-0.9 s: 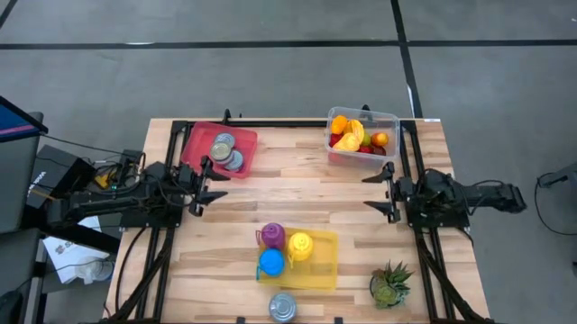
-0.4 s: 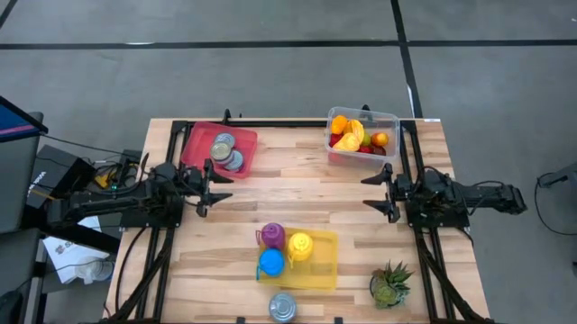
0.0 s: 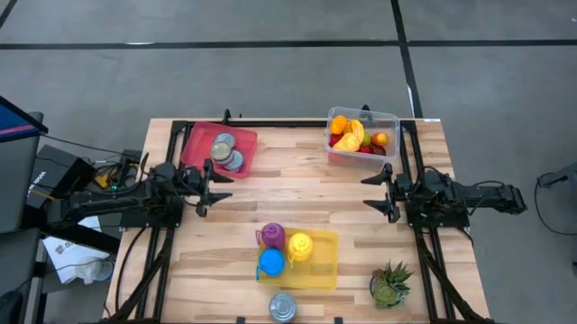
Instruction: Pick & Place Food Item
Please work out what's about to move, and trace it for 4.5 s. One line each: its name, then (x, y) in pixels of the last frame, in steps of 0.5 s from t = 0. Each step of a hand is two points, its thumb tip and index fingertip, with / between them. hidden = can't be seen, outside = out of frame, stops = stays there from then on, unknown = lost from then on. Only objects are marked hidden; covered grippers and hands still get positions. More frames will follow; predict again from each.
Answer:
human hand: outside outside outside (0, 314)/(4, 298) (0, 314)/(9, 298) (0, 315)/(14, 300) stops

